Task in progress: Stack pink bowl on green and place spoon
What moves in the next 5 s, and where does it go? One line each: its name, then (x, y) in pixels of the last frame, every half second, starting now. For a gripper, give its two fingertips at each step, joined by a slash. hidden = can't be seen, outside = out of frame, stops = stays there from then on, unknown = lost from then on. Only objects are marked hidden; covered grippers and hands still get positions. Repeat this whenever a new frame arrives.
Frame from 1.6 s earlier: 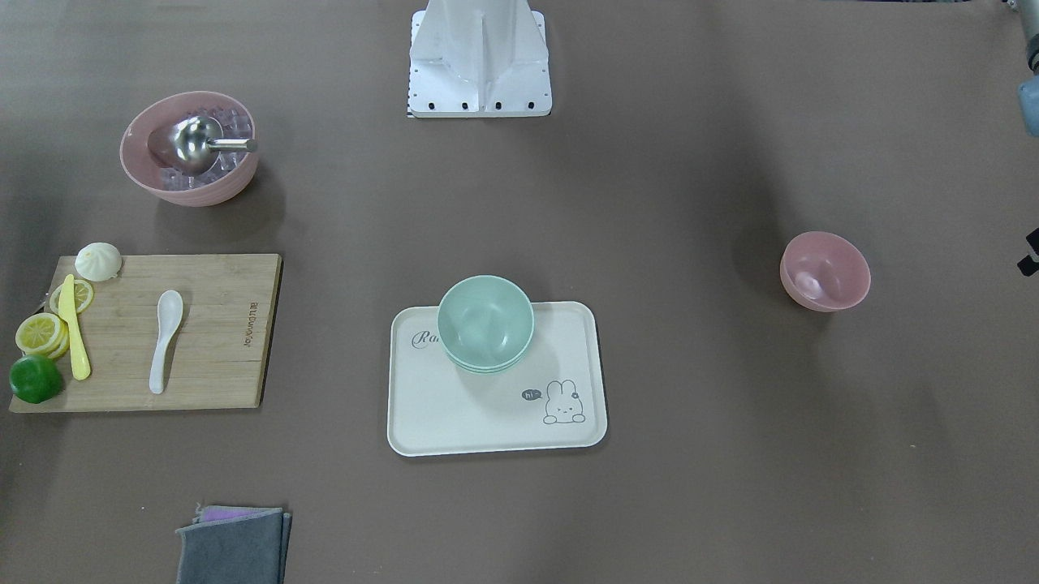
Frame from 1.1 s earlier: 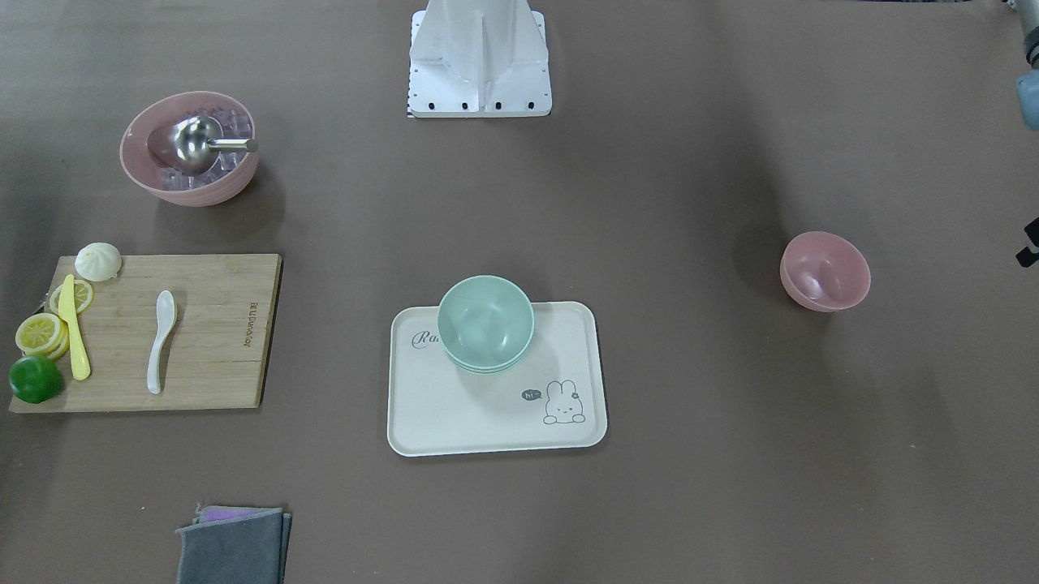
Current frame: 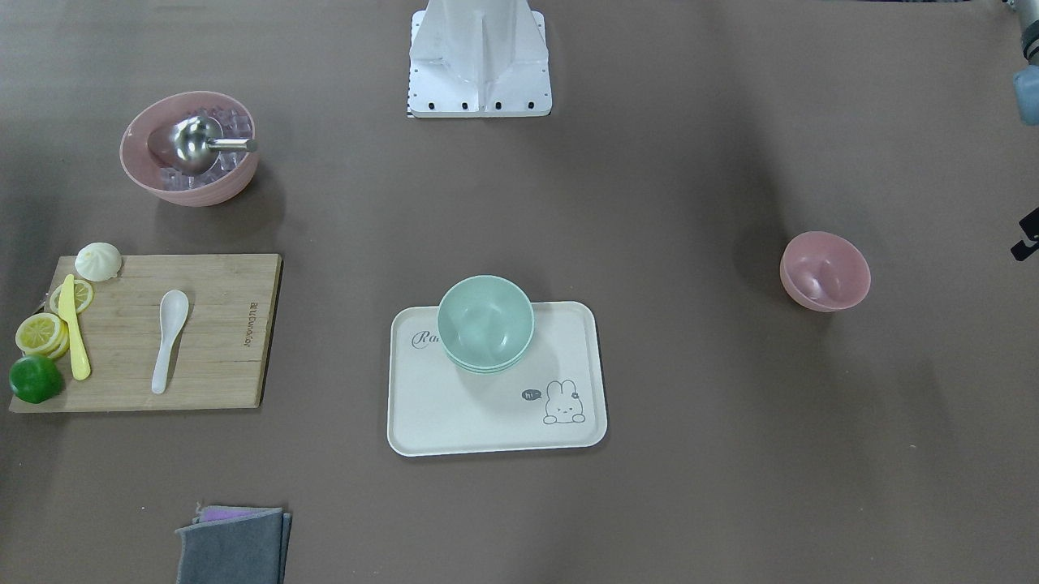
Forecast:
small pink bowl: (825, 271) (825, 271) (825, 271) (825, 271) (825, 271) (825, 271) (825, 271) (813, 271) (736, 272) (649, 274) (536, 280)
robot's left gripper: outside/(1017, 258) outside/(1009, 260) outside/(1006, 261) outside/(1005, 262) (1026, 283)/(971, 280) (930, 296)/(879, 295) (891, 278)/(843, 277) (865, 271)/(833, 271) (821, 269)/(819, 269) (677, 271)/(675, 271) (582, 280)/(579, 280)
robot's right gripper: outside outside outside outside outside outside (24, 343)/outside (54, 338)/outside (84, 333)/(20, 342) (141, 332)/(80, 338) (172, 347)/(114, 353)

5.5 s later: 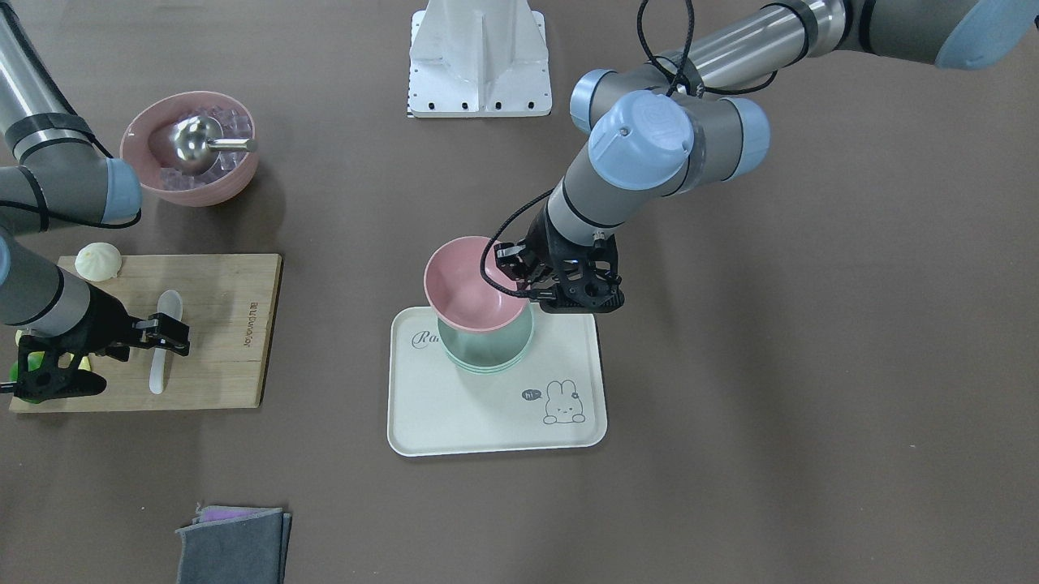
small pink bowl: (476, 284) (481, 299) (486, 315) stops
white spoon: (166, 337) (166, 337) (166, 337) (253, 337) (361, 336) (434, 339) (467, 338) stops
robot's left gripper: (525, 284)/(523, 284) (521, 296)/(519, 296) (533, 309)/(526, 308) (570, 309)/(520, 306) (720, 276)/(663, 266) (789, 260)/(734, 248) (795, 261)/(740, 250) (839, 262)/(784, 252) (959, 242)/(901, 227) outside/(986, 217) outside/(990, 219)
robot's right gripper: (186, 350)/(129, 355) (186, 351)/(138, 354) (184, 351)/(147, 353) (212, 355)/(202, 356) (362, 355)/(352, 353) (471, 342)/(460, 338) (468, 348)/(423, 335) (260, 352)/(202, 346) (23, 348)/outside outside outside

